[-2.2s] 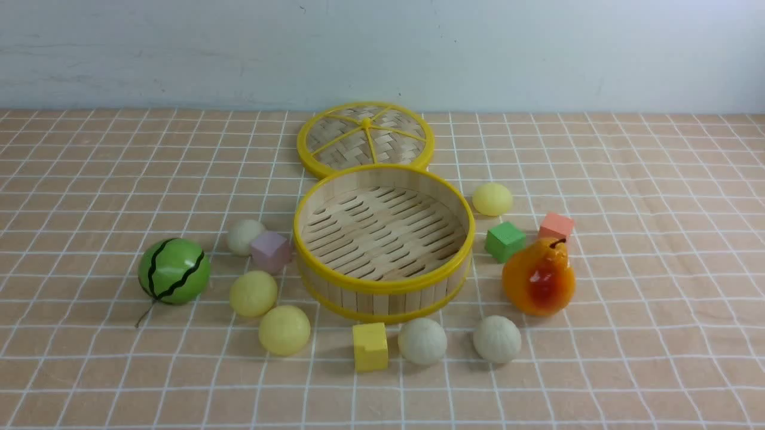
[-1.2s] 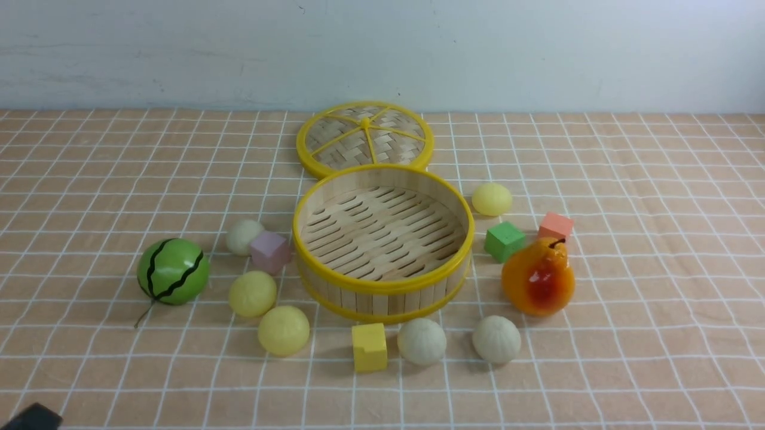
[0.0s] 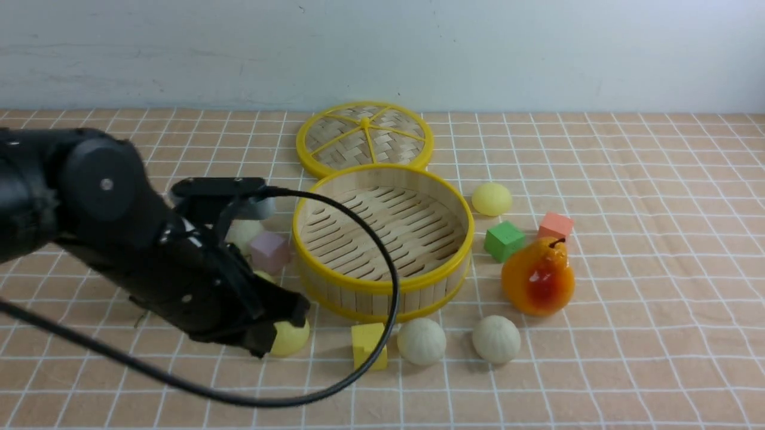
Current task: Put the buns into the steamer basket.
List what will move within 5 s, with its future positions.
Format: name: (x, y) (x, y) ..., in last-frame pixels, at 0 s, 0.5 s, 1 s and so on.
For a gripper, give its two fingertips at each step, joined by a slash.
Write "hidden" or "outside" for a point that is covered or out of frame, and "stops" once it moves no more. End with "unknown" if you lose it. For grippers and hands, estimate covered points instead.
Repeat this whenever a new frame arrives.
yellow bun: (285, 330) (285, 330) (284, 321) (282, 276) (361, 248) (367, 257) stops
yellow bun: (252, 294) hidden hidden (252, 294) (252, 294) (252, 294) (252, 294) (252, 294) (252, 294) (284, 260) (329, 216)
robot's left gripper: (261, 343)/(261, 343) (278, 308)/(304, 315) (287, 319)/(294, 321) (282, 267)/(282, 267) (367, 231)/(368, 231) (324, 212)/(371, 225) (234, 289)/(249, 292) (232, 275)/(258, 280) (243, 279)/(261, 282) (265, 236)/(265, 236) (338, 207)/(338, 207)

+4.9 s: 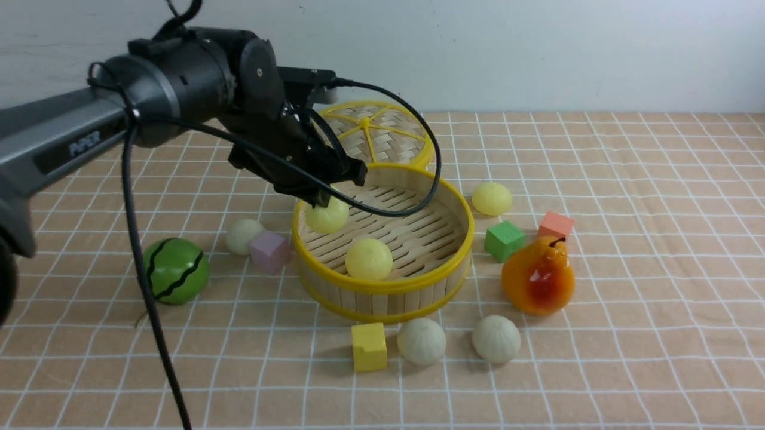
yellow bun: (326, 214) (341, 227) stops
white bun: (246, 237) (246, 237) (246, 237) (246, 237) (246, 237) (246, 219) (357, 180) (366, 195) stops
robot's left gripper: (327, 199)/(327, 199) (325, 211)/(349, 215) (234, 197)/(261, 200) (228, 214)/(250, 218) (233, 224)/(251, 227) (244, 207)/(245, 207) (363, 164)/(363, 164) (349, 181)/(382, 187) (296, 52)/(296, 52) (219, 189)/(219, 189) (126, 384)/(126, 384)

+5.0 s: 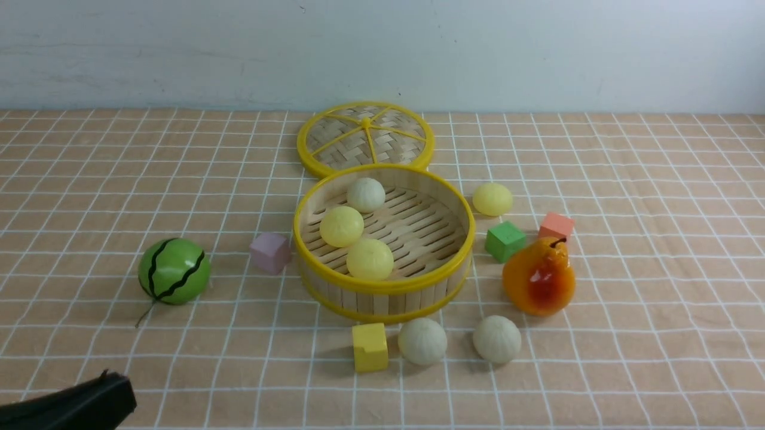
white bun: (496, 339) (496, 339) (496, 339) (496, 339) (497, 339) (490, 309) (448, 245) (424, 248) (420, 254) stops
robot's left gripper: (126, 384)/(126, 384) (116, 408)/(116, 408) stops
robot's right gripper: outside (757, 397)/(760, 398) (566, 347)/(567, 346) (492, 333)/(512, 325) (476, 327)/(499, 318) (494, 306)/(496, 306) (440, 222)/(443, 221) (417, 240)/(435, 235) (431, 273)/(464, 263) (409, 324)/(435, 313) (406, 329)/(429, 321)

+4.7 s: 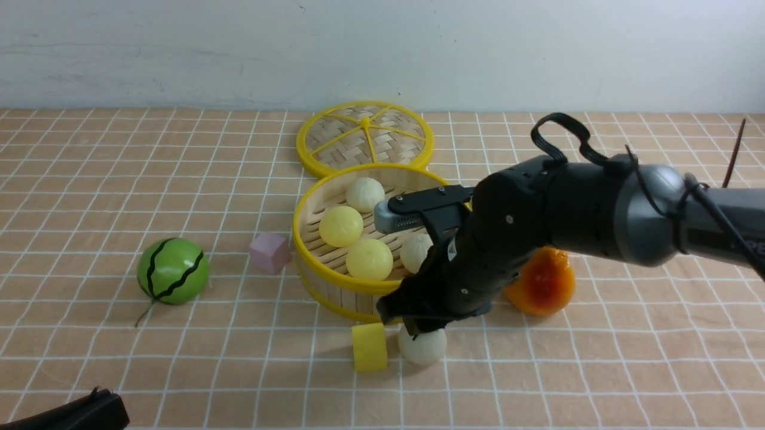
white bun: (422, 342) (427, 329) (420, 280) (399, 216) (391, 219) stops
robot's right gripper: (407, 327)/(434, 317) (415, 328)/(422, 325) (422, 220)/(424, 219) (393, 203)/(397, 202) (379, 201)/(410, 193) (443, 188)/(469, 177) (494, 188)/(518, 184) (483, 176)/(506, 173) (486, 183)/(500, 181) (479, 171)/(502, 169) (480, 187)/(499, 185)

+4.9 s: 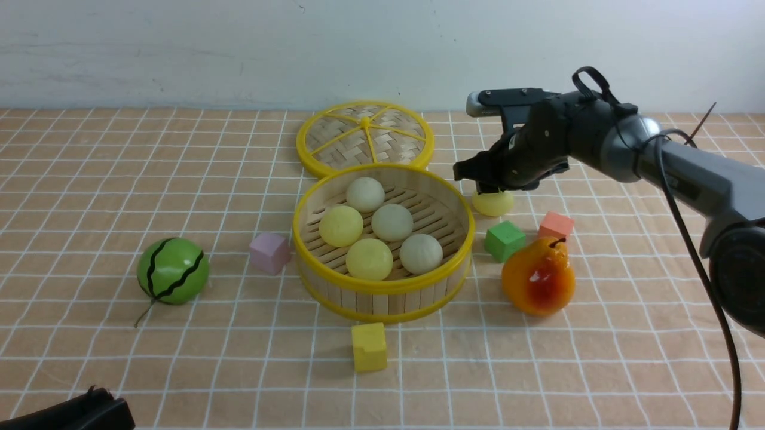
yellow bun: (491, 198) (479, 178) (466, 158) (439, 198) (436, 221) stops
robot's right gripper: (479, 185)/(500, 183) (494, 184)/(496, 184) (465, 139)/(467, 139) (434, 185)/(435, 184) (425, 207)/(438, 203) (489, 140)/(520, 133) (642, 268)/(643, 268) (738, 333)/(740, 332) outside outside outside

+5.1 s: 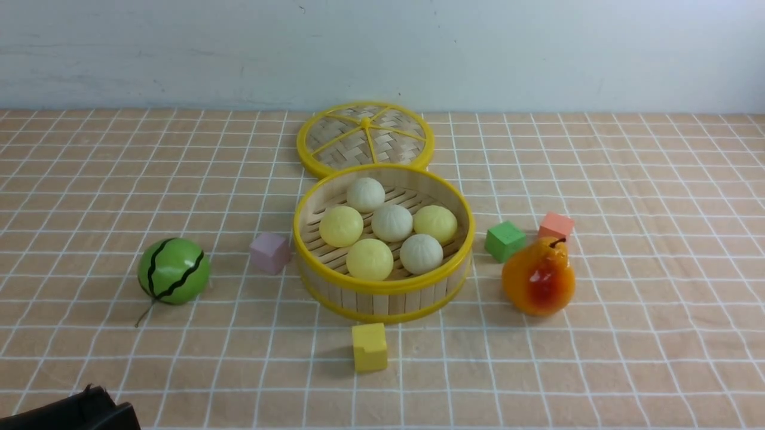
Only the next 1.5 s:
robot's left gripper: (105, 405)/(129, 420) outside outside outside

